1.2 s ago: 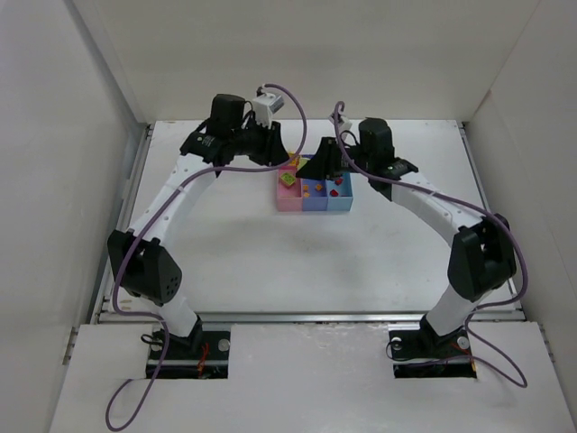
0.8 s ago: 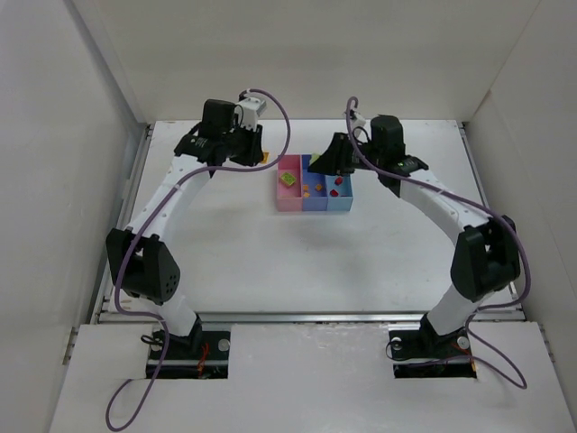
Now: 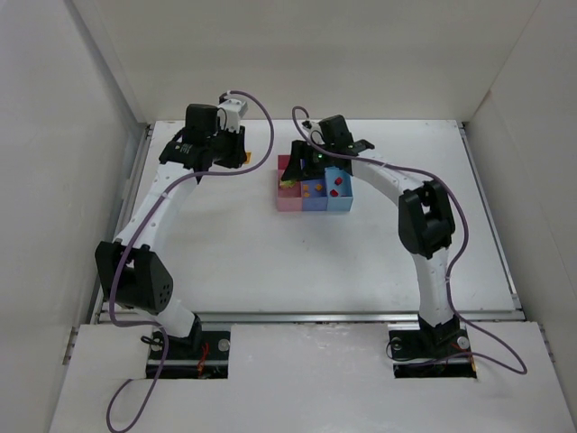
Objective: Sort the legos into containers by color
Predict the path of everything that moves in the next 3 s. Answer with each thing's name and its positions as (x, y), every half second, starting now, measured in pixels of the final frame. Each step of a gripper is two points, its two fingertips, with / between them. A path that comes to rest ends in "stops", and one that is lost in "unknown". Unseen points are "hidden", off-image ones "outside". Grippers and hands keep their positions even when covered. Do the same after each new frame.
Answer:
large orange lego brick: (246, 158) (266, 160) (303, 169) (318, 181) (313, 189) stops
small orange lego piece: (318, 187) (318, 187) (318, 187) (319, 183) (319, 176) stops
robot's left gripper: (240, 155)/(245, 157) (248, 157)/(253, 159) (307, 166)/(311, 168) (311, 173)/(318, 179) (300, 155)/(320, 167) (152, 134)/(183, 132) (149, 152)/(182, 149)
robot's right gripper: (282, 179)/(296, 179) (293, 171)/(307, 172) (376, 134)/(397, 139) (378, 151)/(400, 156) (383, 151)/(408, 157) (466, 152)/(498, 171) (491, 149)/(521, 174)

